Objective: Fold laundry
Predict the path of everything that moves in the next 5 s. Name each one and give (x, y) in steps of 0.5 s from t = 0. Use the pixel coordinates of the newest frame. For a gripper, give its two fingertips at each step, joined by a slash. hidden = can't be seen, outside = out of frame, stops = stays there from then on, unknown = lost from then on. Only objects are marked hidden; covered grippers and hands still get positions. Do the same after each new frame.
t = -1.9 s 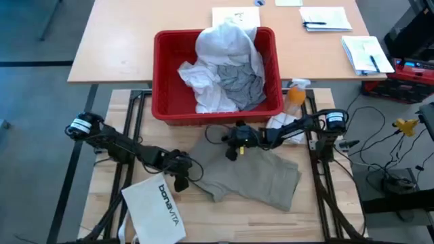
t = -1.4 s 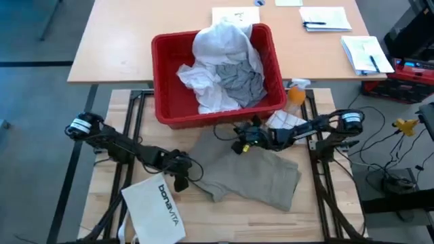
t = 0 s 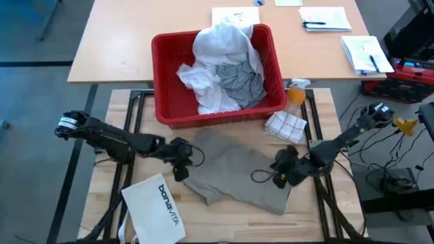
gray shorts: (232, 171) (232, 172) (231, 176) (229, 182) stops
left gripper: (186, 165)/(185, 155) (197, 152)/(196, 146) (199, 154)/(198, 150) (195, 165)/(194, 162) (201, 163)/(198, 153) (196, 162)/(194, 153) (197, 161)/(196, 157) stops
right gripper: (272, 173)/(275, 162) (285, 180)/(288, 168) (289, 183)/(292, 171) (287, 183)/(289, 171) (287, 182)/(289, 171) (288, 177)/(292, 167) (287, 178)/(290, 167) (287, 176)/(289, 169) (288, 175)/(289, 172) stops

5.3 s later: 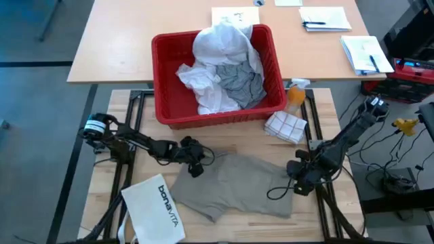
left gripper: (197, 161)/(196, 159) (197, 161)/(196, 159) (196, 159)/(193, 153) (204, 157)/(201, 148) (213, 161)/(210, 154) (209, 159)/(208, 154) (203, 154)/(203, 152) (202, 153)/(201, 151) (202, 150)/(201, 148) (208, 149)/(207, 147) (212, 152)/(211, 149)
right gripper: (292, 177)/(292, 174) (297, 179)/(298, 176) (298, 178)/(299, 176) (297, 177)/(298, 175) (296, 176)/(297, 174) (296, 176)/(297, 173) (296, 176)/(297, 173) (294, 172)/(295, 169) (294, 171)/(295, 168) (297, 169)/(299, 167) (300, 168)/(302, 165)

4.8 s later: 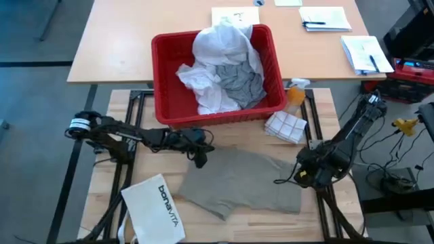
gray shorts: (237, 181) (237, 181) (237, 181) (239, 182) (239, 184) (237, 185) (234, 183) (227, 176) (220, 171) (215, 170) (207, 168)
left gripper: (212, 150)/(212, 147) (211, 155)/(210, 152) (207, 159)/(206, 156) (207, 159)/(206, 156) (210, 159)/(209, 156) (215, 158)/(215, 155) (218, 158)/(217, 155) (218, 162)/(218, 160) (222, 168)/(222, 165) (226, 165)/(226, 162) (219, 163)/(219, 160)
right gripper: (300, 168)/(301, 165) (300, 168)/(302, 165) (296, 173)/(298, 170) (296, 174)/(298, 171) (294, 174)/(296, 172) (292, 175)/(294, 172) (286, 169)/(288, 167) (272, 156)/(274, 154) (260, 146)/(261, 143) (251, 144)/(253, 141) (242, 143)/(244, 140)

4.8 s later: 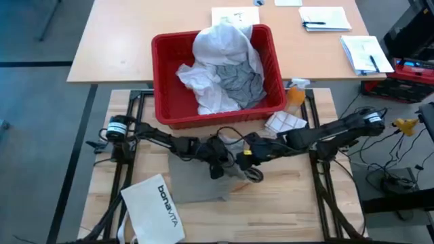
gray shorts: (209, 169) (204, 165) (217, 165) (230, 166) (243, 167) (248, 169) (240, 169) (233, 171) (227, 173) stops
left gripper: (227, 163)/(227, 161) (207, 161)/(207, 159) (214, 166)/(214, 163) (222, 171)/(222, 168) (229, 176)/(229, 173) (243, 176)/(243, 173) (239, 171)/(239, 168) (230, 163)/(230, 160) (221, 154)/(222, 151) (221, 150)/(222, 147) (227, 149)/(228, 146)
right gripper: (242, 145)/(243, 142) (243, 139)/(244, 136) (253, 138)/(254, 135) (262, 137)/(264, 134) (272, 136)/(273, 134) (274, 138)/(275, 136) (262, 142)/(263, 139) (254, 144)/(256, 142) (249, 146)/(250, 143) stops

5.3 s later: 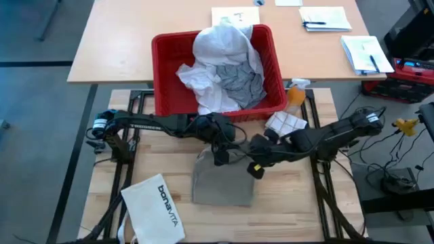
gray shorts: (224, 173) (224, 173) (222, 176) (221, 178) (221, 178) (224, 177) (225, 176) (225, 174) (225, 170) (229, 159) (232, 154)
left gripper: (231, 148)/(231, 146) (232, 147)/(233, 144) (232, 146)/(233, 144) (231, 145)/(231, 143) (231, 145)/(231, 142) (230, 144)/(230, 142) (229, 141)/(229, 139) (225, 137)/(225, 135) (223, 132)/(223, 130) (223, 125)/(223, 123) (223, 125)/(222, 122)
right gripper: (247, 148)/(249, 143) (267, 163)/(273, 146) (267, 171)/(274, 154) (254, 166)/(262, 149) (249, 162)/(254, 152) (251, 156)/(253, 151) (252, 151)/(253, 149) (251, 150)/(252, 148) (250, 146)/(251, 144) (250, 134)/(251, 132) (250, 131)/(251, 129)

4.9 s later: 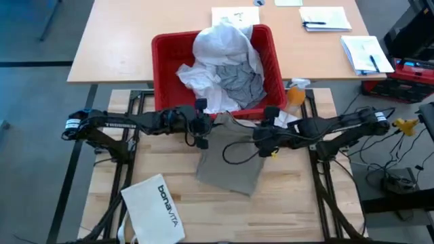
gray shorts: (232, 155) (232, 154) (233, 155) (235, 162) (237, 169) (237, 172) (239, 174) stops
left gripper: (223, 125)/(222, 123) (221, 124)/(220, 122) (223, 134)/(221, 132) (223, 157)/(222, 155) (222, 179)/(221, 176) (223, 187)/(222, 185) (222, 184)/(221, 182) (227, 175)/(226, 173) (231, 166)/(231, 164) (234, 163)/(234, 161) (237, 164)/(236, 162)
right gripper: (250, 132)/(250, 130) (250, 126)/(252, 124) (252, 131)/(254, 129) (252, 158)/(254, 156) (250, 177)/(252, 175) (250, 185)/(252, 183) (253, 186)/(254, 184) (254, 182)/(255, 180) (256, 177)/(256, 175) (252, 171)/(252, 169) (244, 164)/(244, 162)

